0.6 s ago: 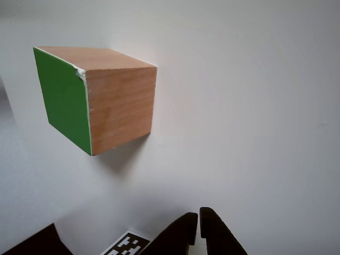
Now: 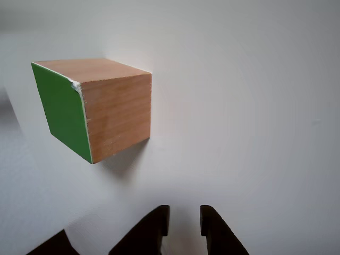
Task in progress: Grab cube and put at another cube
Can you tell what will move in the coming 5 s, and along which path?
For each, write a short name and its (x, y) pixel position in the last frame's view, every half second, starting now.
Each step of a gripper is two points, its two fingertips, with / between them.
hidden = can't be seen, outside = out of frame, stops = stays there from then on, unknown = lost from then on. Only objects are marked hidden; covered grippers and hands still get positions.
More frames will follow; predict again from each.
wooden cube with green face: (94, 106) (121, 122) (148, 139) (152, 164) (142, 195) (131, 225) (145, 227) (148, 221) stops
black two-finger gripper: (166, 206)/(204, 206) (137, 206)/(204, 205) (107, 205)/(204, 205) (88, 207)/(205, 205) (76, 209)/(205, 205) (63, 212)/(205, 205) (83, 208)/(205, 205) (88, 207)/(205, 205) stops

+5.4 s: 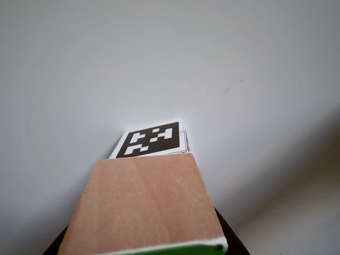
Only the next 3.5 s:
wooden cube with green face: (148, 221) (137, 217) (140, 168) (227, 163) (187, 214) (119, 242) (88, 253) (87, 254)
black two-finger gripper: (88, 207)/(205, 205) (67, 210)/(206, 204) (53, 212)/(205, 203) (168, 206)/(204, 206) (189, 213)/(204, 208) (193, 214)/(203, 208) stops

